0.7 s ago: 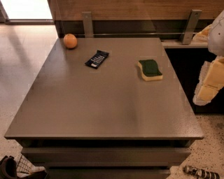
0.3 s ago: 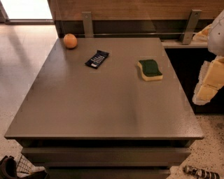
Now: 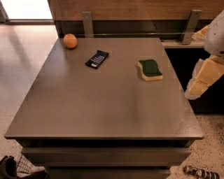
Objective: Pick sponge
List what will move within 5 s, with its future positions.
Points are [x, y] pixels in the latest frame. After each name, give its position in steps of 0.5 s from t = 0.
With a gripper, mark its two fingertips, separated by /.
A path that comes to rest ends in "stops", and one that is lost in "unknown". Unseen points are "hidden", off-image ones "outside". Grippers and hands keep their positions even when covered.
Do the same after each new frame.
robot gripper: [188, 97]/[192, 38] [170, 87]/[188, 40] [158, 83]/[183, 43] [147, 81]/[177, 48] [137, 79]/[170, 53] [137, 80]/[169, 56] [137, 80]/[167, 59] [136, 81]/[166, 62] [136, 83]/[166, 64] [137, 82]/[163, 66] [139, 78]/[155, 67]

